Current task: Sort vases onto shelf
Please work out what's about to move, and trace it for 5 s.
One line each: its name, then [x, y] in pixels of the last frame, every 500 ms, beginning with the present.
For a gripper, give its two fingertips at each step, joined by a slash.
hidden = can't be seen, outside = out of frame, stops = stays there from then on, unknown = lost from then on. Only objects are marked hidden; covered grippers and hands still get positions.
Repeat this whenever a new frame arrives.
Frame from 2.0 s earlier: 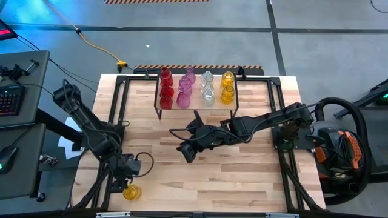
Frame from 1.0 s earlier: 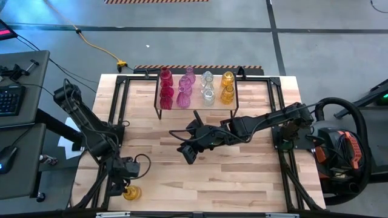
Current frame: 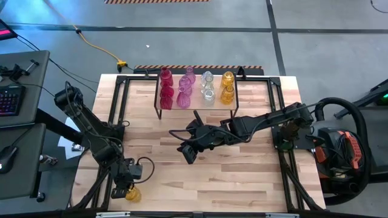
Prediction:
amber glass vase: [133, 194] [134, 190] [136, 187] [142, 183] [153, 177] [161, 173] [161, 173] [164, 171] [165, 168] stops
robot's left gripper: [130, 185]/[129, 189] [129, 186]/[128, 187] [129, 181]/[128, 182] [138, 177]/[138, 178] [147, 171]/[146, 172] [153, 165]/[153, 166] [153, 165]/[153, 167] [156, 164]/[155, 165] [158, 161]/[158, 162] [160, 158]/[160, 159] [160, 158]/[160, 159]
robot's right gripper: [178, 149]/[181, 146] [178, 150]/[181, 146] [178, 154]/[181, 148] [174, 155]/[178, 146] [162, 161]/[164, 150] [157, 162]/[159, 152] [157, 167]/[159, 157] [160, 169]/[163, 157] [164, 171]/[167, 158] stops

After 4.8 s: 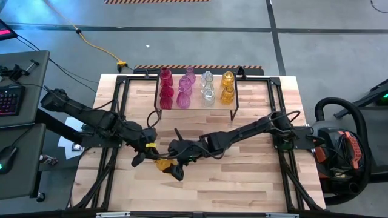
amber glass vase: [166, 166] [166, 167] [164, 167] [162, 166] [175, 141] [190, 116] [223, 95] [254, 76] [253, 87] [240, 100] [233, 107]
robot's left gripper: [160, 158]/[160, 159] [160, 158]/[160, 160] [159, 159]/[158, 162] [154, 155]/[151, 158] [143, 149]/[139, 152] [136, 141]/[131, 144] [143, 128]/[140, 132] [146, 117]/[144, 121] [147, 114]/[145, 119] stops
robot's right gripper: [163, 171]/[166, 160] [163, 170]/[166, 161] [162, 170]/[166, 161] [159, 169]/[162, 160] [159, 156]/[163, 147] [182, 121]/[191, 111] [216, 103]/[227, 96] [246, 79]/[259, 74] [251, 83]/[262, 80] [234, 102]/[244, 99] [226, 107]/[236, 104]

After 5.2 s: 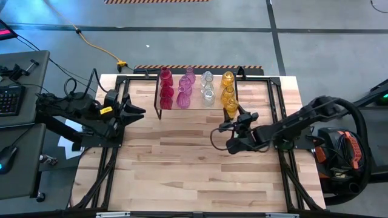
amber glass vase: [232, 108] [232, 105] [231, 103] [230, 102] [229, 101] [228, 100] [227, 99] [226, 98] stops
amber glass vase: [227, 94] [227, 93] [227, 92] [226, 91] [226, 89] [225, 88] stops
robot's left gripper: [146, 112]/[145, 116] [146, 112]/[145, 116] [146, 111]/[145, 115] [146, 111]/[145, 115] [146, 111]/[145, 115] [146, 111]/[145, 115] [146, 111]/[145, 115] [146, 111]/[145, 115] [146, 111]/[145, 115] [146, 111]/[145, 115] [136, 109]/[134, 114]
robot's right gripper: [225, 107]/[235, 104] [225, 104]/[235, 101] [225, 101]/[235, 100] [224, 101]/[234, 99] [222, 100]/[232, 98] [222, 98]/[233, 97] [222, 99]/[233, 97] [219, 97]/[230, 95] [218, 98]/[229, 96] [218, 99]/[228, 96] [216, 101]/[228, 97]

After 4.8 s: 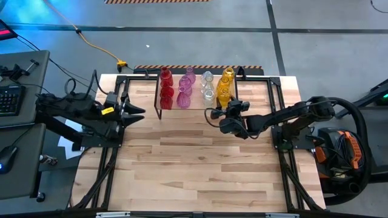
robot's left gripper: [146, 111]/[145, 116] [130, 108]/[128, 113] [132, 112]/[131, 116] [132, 113]/[131, 117] [132, 114]/[131, 118] [132, 115]/[131, 120] [128, 115]/[126, 120] [133, 122]/[131, 127] [146, 125]/[144, 130] [151, 125]/[151, 129] [152, 123]/[152, 127]
robot's right gripper: [217, 99]/[228, 96] [217, 100]/[228, 97] [217, 100]/[229, 96] [217, 100]/[229, 96] [217, 102]/[229, 98] [217, 101]/[229, 97] [212, 93]/[225, 86] [222, 69]/[237, 64] [225, 55]/[240, 50] [225, 52]/[237, 47] [236, 56]/[247, 51]

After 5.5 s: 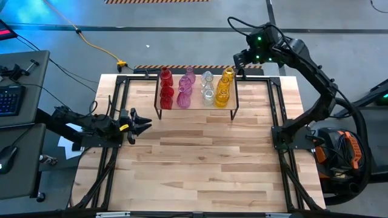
robot's right gripper: [238, 56]/[242, 54] [232, 63]/[232, 63] [228, 82]/[228, 82] [223, 90]/[223, 90] [224, 91]/[224, 91] [222, 92]/[222, 92] [224, 93]/[224, 93] [227, 92]/[227, 92] [226, 91]/[226, 91] [227, 80]/[227, 80] [224, 81]/[224, 81]

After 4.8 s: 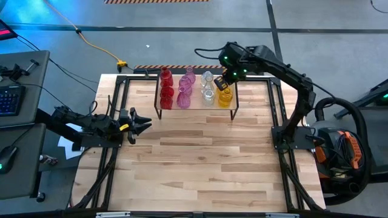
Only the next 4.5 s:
robot's right gripper: [224, 80]/[224, 80] [225, 80]/[225, 80] [226, 80]/[226, 80] [227, 80]/[227, 80] [227, 80]/[227, 80] [228, 71]/[228, 71] stops

